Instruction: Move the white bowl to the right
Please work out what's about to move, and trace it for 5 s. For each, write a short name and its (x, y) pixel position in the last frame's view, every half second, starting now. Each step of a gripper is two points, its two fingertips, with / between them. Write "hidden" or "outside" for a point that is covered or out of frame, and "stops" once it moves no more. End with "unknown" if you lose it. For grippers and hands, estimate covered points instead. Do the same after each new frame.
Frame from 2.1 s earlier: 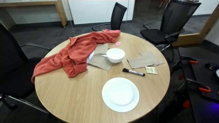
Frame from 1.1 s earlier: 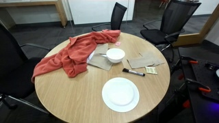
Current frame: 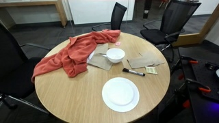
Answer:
gripper: (145, 15)/(145, 18) (139, 26)/(138, 30) (138, 28)/(137, 32) (135, 33)/(134, 37) (131, 36)/(129, 41) (130, 40)/(127, 45) (125, 42)/(123, 47) (122, 44)/(119, 49) (120, 47)/(117, 52) (118, 50)/(116, 53) (116, 51)/(116, 52)

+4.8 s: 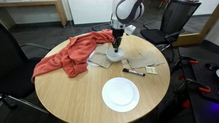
white bowl: (115, 54) (113, 52) (115, 48) (121, 43) (125, 42) (129, 41) (131, 41) (132, 42) (134, 42) stops
gripper: (117, 51)/(116, 52) (116, 51)/(116, 51) (118, 46)/(118, 46) (125, 41)/(125, 41) (131, 40)/(131, 40) (136, 39)/(135, 39) (139, 39)/(138, 39) (139, 40)/(139, 41) (142, 41)/(138, 42) (145, 38)/(136, 40) (145, 31)/(136, 34)

